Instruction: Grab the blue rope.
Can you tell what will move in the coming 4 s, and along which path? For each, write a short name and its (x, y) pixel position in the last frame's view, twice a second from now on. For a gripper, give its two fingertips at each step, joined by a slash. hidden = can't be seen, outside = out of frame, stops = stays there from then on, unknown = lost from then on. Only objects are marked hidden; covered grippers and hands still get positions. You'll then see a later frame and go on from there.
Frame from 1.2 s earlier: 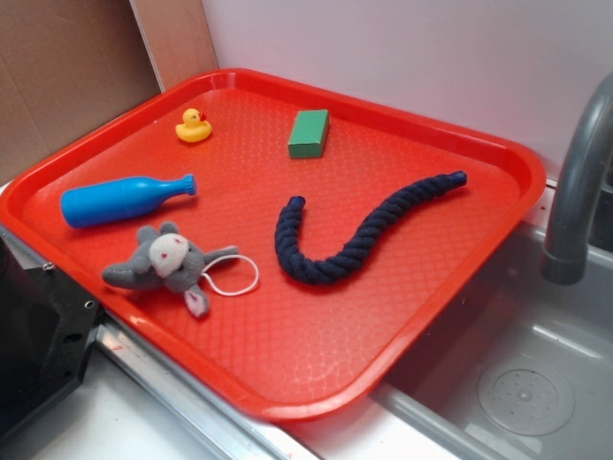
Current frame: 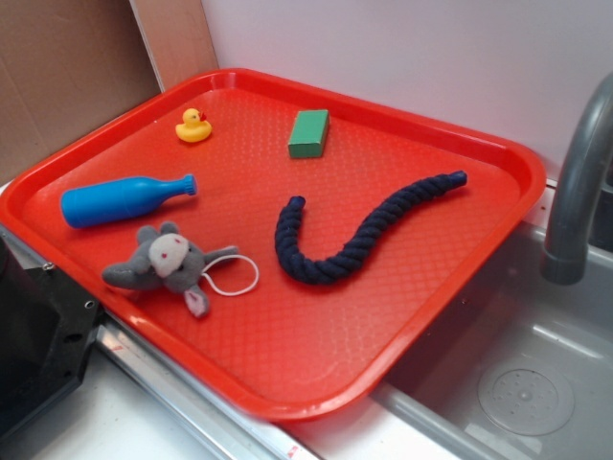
robot's right gripper: outside outside (247, 67)/(311, 98) (232, 95)/(292, 121) (231, 95)/(292, 120) (331, 83)/(402, 107) (337, 146)/(403, 182) (339, 193)/(400, 233) (346, 220)/(394, 257)

